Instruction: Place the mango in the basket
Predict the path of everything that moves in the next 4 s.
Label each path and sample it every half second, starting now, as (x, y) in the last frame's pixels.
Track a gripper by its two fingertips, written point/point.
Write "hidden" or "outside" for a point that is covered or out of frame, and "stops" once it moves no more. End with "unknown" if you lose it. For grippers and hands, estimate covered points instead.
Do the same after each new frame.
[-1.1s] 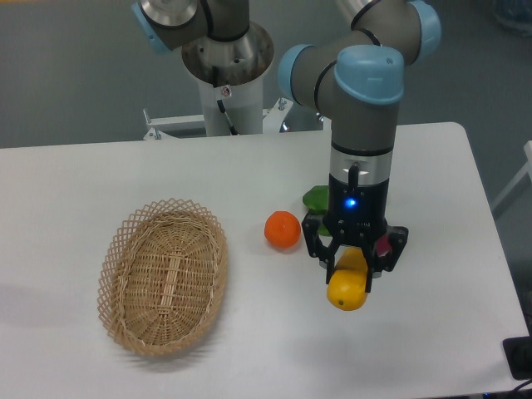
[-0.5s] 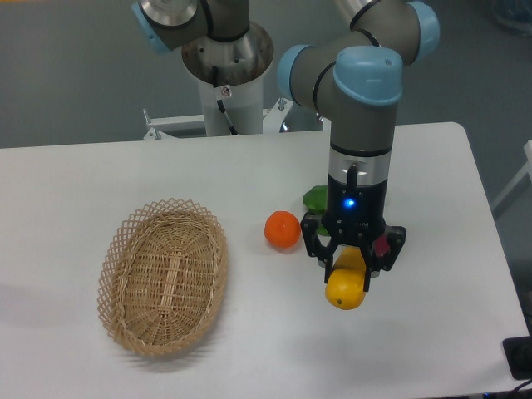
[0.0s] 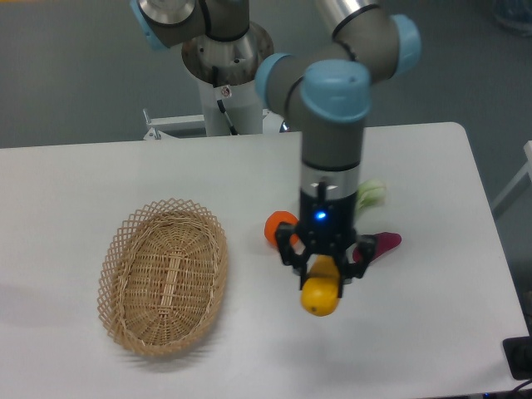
yellow mango: (322, 285) (236, 279) (181, 273) (163, 268) (154, 268) (156, 273) stops
gripper: (340, 292)/(312, 287) (249, 289)/(224, 284) (185, 275)/(163, 269) (159, 276)/(139, 267) (162, 280)/(137, 269) (170, 279)/(130, 262) (223, 283)/(176, 268) (319, 254)/(269, 240) (337, 237)/(286, 219)

